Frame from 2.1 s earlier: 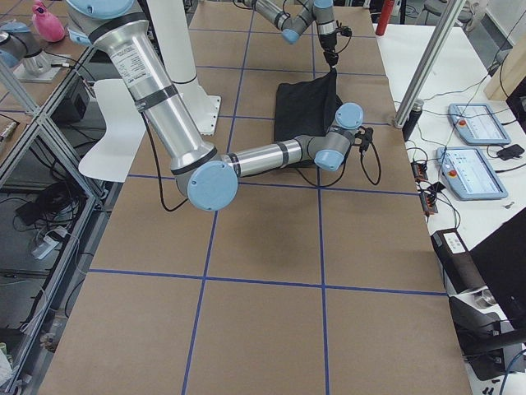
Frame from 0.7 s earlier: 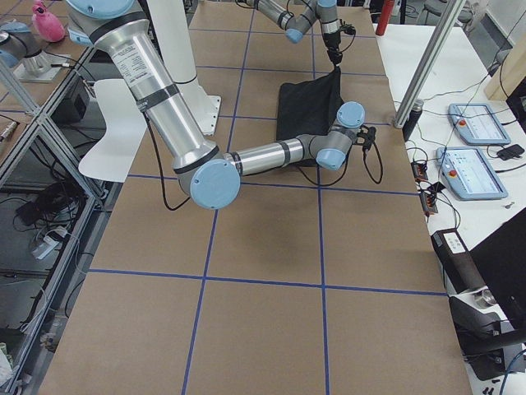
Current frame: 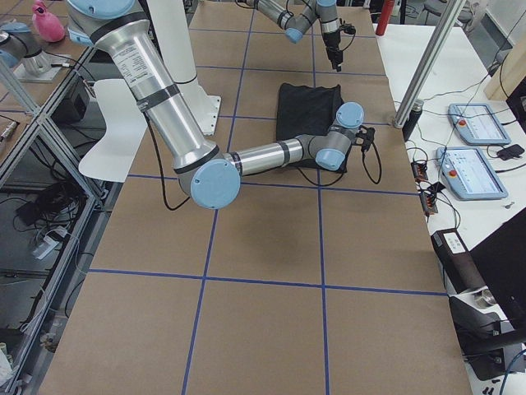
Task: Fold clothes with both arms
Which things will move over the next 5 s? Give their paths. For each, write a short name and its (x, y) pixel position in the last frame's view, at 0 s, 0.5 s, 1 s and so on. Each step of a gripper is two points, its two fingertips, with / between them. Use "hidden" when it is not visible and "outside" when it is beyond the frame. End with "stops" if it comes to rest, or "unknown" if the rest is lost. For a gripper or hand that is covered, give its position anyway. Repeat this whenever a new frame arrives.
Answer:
black garment: (313, 127) (313, 127) (313, 127) (313, 127) (313, 127) (313, 127) (309, 127) (303, 127) (296, 126) (287, 123) (277, 119)
robot's left gripper: (335, 70)/(339, 72) (334, 65)/(341, 69) (336, 62)/(343, 65) (337, 59)/(343, 61) (337, 58)/(343, 61) (337, 59)/(343, 61) (337, 59)/(343, 61) (338, 57)/(345, 59) (340, 54)/(347, 56) stops
robot's right gripper: (340, 141)/(337, 150) (339, 137)/(332, 157) (310, 140)/(303, 159) (289, 144)/(283, 163) (286, 147)/(280, 165) (286, 149)/(281, 166) (284, 156)/(282, 162) (275, 154)/(275, 154) (247, 132)/(247, 132) (227, 104)/(227, 105) (221, 98)/(219, 101)

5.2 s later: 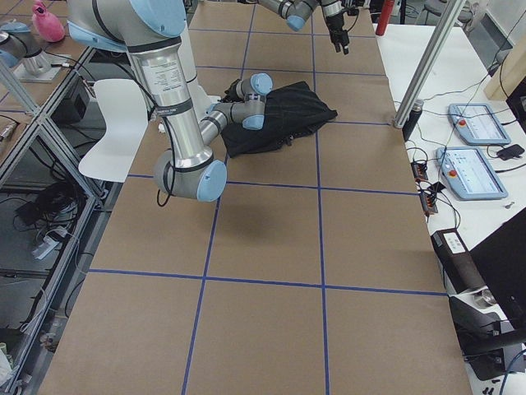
black garment: (273, 118) (271, 118) (271, 118) (271, 118) (271, 118) (271, 118) (272, 118) (275, 117) (288, 116) (296, 115) (299, 116)
robot's left gripper: (339, 53)/(346, 55) (320, 62)/(325, 65) (304, 76)/(308, 80) (300, 78)/(304, 84) (299, 82)/(302, 88) (299, 84)/(302, 90) (300, 87)/(301, 88) (306, 84)/(307, 84) (328, 88)/(328, 88) (345, 90)/(345, 90) (352, 90)/(353, 91)
robot's right gripper: (225, 94)/(222, 101) (262, 88)/(253, 105) (297, 92)/(287, 111) (306, 94)/(297, 113) (307, 93)/(297, 113) (307, 93)/(297, 112) (307, 93)/(297, 112) (307, 94)/(297, 113) (307, 97)/(297, 116) (309, 98)/(299, 118) (308, 102)/(299, 121)

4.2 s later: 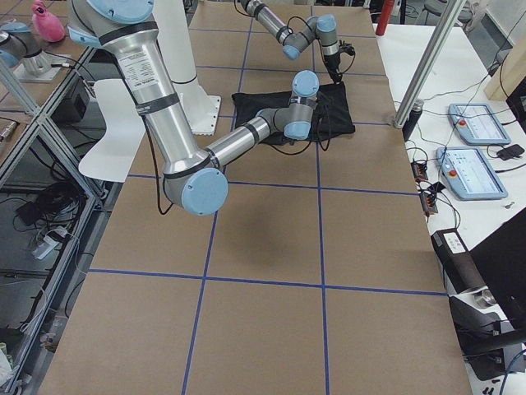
robot's left gripper: (338, 89)/(338, 89) (350, 91)/(350, 92) (356, 82)/(359, 85) (347, 67)/(352, 72) (327, 52)/(330, 57) (316, 45)/(318, 51) stops
robot's right gripper: (308, 97)/(298, 117) (309, 100)/(299, 119) (307, 102)/(298, 122) (304, 100)/(297, 120) (292, 103)/(290, 122) (263, 110)/(264, 123) (254, 114)/(258, 125) (255, 122)/(259, 131) (256, 125)/(260, 135) (256, 128)/(261, 137) (260, 136)/(264, 142)

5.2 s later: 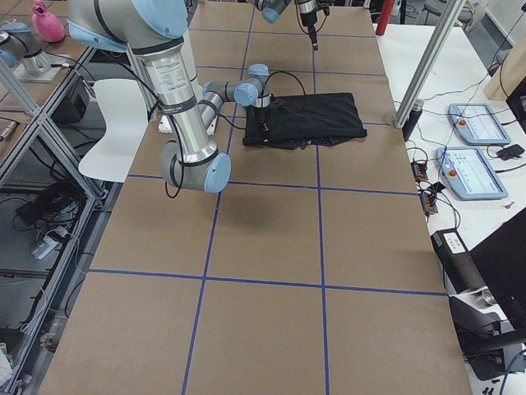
robot's right gripper: (262, 139)/(265, 145) (265, 139)/(269, 145) (269, 146)/(273, 152) (273, 145)/(278, 152) (264, 137)/(269, 144) (257, 136)/(262, 142) (255, 138)/(259, 143) (260, 142)/(261, 143) (263, 144)/(263, 144) (263, 151)/(263, 151) (257, 156)/(257, 157)

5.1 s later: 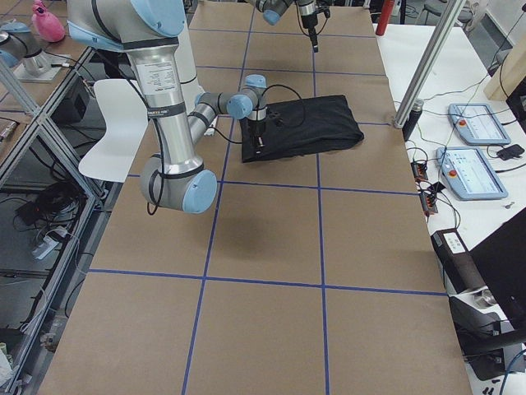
robot's left gripper: (315, 47)/(316, 53) (315, 47)/(317, 53) (315, 44)/(316, 50) (315, 40)/(315, 45) stops
robot's right gripper: (257, 156)/(257, 157) (259, 142)/(263, 148) (268, 127)/(276, 137) (282, 135)/(292, 144) (286, 141)/(296, 150) (283, 141)/(294, 150) (281, 145)/(291, 154) (278, 147)/(288, 156) (283, 151)/(293, 160) (292, 159)/(304, 169) (298, 150)/(310, 161)

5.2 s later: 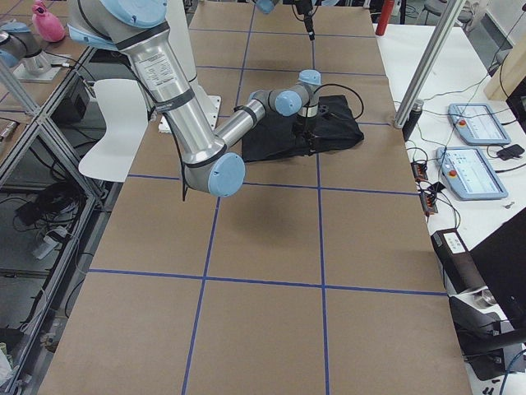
robot's right gripper: (298, 144)/(310, 155) (298, 137)/(310, 146) (296, 140)/(308, 149) (295, 144)/(307, 154) (303, 150)/(315, 159) (318, 152)/(331, 162) (322, 132)/(334, 142) (324, 130)/(336, 139) (321, 135)/(332, 143) (320, 138)/(332, 147) (326, 142)/(337, 151)

